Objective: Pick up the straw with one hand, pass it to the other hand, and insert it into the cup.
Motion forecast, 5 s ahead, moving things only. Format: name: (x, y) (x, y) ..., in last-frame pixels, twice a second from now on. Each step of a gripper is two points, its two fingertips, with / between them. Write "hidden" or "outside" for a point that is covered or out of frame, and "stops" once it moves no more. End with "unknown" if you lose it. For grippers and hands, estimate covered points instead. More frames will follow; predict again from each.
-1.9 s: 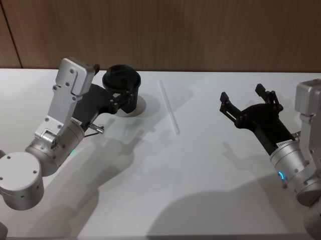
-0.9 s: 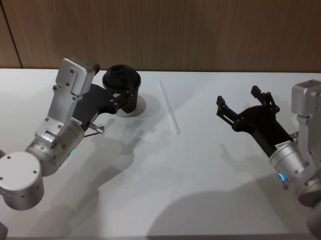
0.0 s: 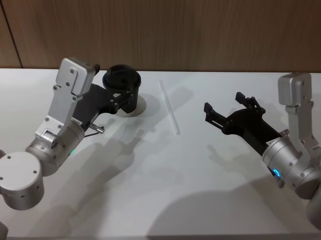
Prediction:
right gripper: (207, 106)/(240, 96) (197, 110)/(229, 98) (188, 113)/(218, 100) (179, 116)/(209, 101) (174, 119)/(203, 104) (167, 121)/(196, 106) (163, 119)/(192, 104) (163, 120)/(191, 105) (166, 124)/(194, 111) (167, 126)/(195, 115) (165, 128)/(193, 118)

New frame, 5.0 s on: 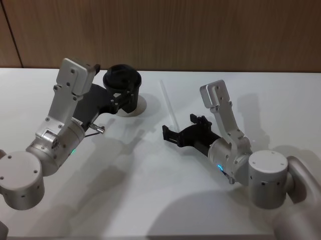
right gripper: (165, 128)/(193, 118) (164, 130)/(191, 118) (163, 130)/(191, 120) (163, 132)/(190, 122) (163, 132)/(191, 121) (163, 131)/(189, 121) (166, 128)/(187, 121) (168, 127)/(186, 121) (168, 127)/(184, 121) (168, 126)/(181, 121) (169, 126)/(180, 122)

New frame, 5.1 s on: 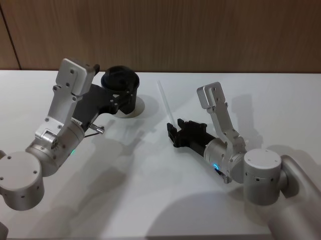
white plastic straw: (167, 107) (168, 107) (163, 109) (160, 112) (160, 112) (161, 111) (168, 106) (173, 90) (186, 76) (200, 63) (204, 47)
right gripper: (170, 126)/(180, 122) (171, 125)/(179, 122) (172, 125)/(178, 123) (173, 125)/(177, 124) (174, 125)/(177, 124) (175, 125)/(178, 124) (181, 120)/(185, 119) (187, 107)/(191, 106) (202, 99)/(206, 97) (217, 90)/(221, 88) (224, 81)/(228, 79)

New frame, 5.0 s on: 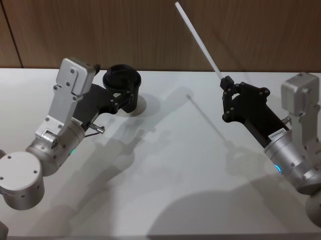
white plastic straw: (204, 47) (199, 37) (191, 33) (185, 32) stops
left gripper: (97, 67)/(131, 83) (98, 67)/(132, 83) (98, 67)/(132, 83) (98, 67)/(132, 83) (98, 67)/(132, 82) (98, 66)/(132, 81) (101, 64)/(133, 78) (112, 60)/(141, 70) (124, 55)/(149, 62) (138, 51)/(158, 51) (150, 47)/(167, 43)
right gripper: (224, 81)/(228, 79) (220, 74)/(226, 71) (212, 69)/(218, 65) (206, 67)/(212, 63) stops

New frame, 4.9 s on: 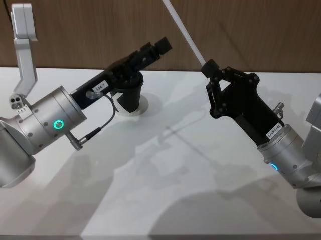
left gripper: (148, 49)/(165, 45) (160, 41)/(176, 33) (171, 34)/(186, 23) (176, 31)/(191, 22) (180, 31)/(195, 22) (180, 30)/(196, 21) (181, 28)/(198, 20) (183, 26)/(197, 20) (185, 24)/(193, 21) (185, 25)/(189, 23) (185, 26)/(188, 25)

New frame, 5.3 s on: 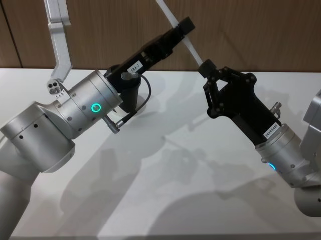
white plastic straw: (181, 32) (181, 32) (181, 32) (173, 27) (163, 22) (155, 19) (142, 14) (129, 13) (116, 12) (116, 17) (121, 25)
left gripper: (185, 26)/(188, 25) (185, 26)/(188, 25) (185, 26)/(188, 25) (178, 22)/(180, 21) (168, 17)/(171, 16) (158, 12)/(161, 12) (145, 8)/(149, 9) (132, 7)/(136, 8) (119, 6)/(123, 7) (120, 13)/(124, 14) (124, 20)/(128, 22)
right gripper: (203, 67)/(209, 62) (196, 70)/(212, 58) (190, 74)/(215, 53) (188, 78)/(219, 52) (187, 79)/(221, 51) stops

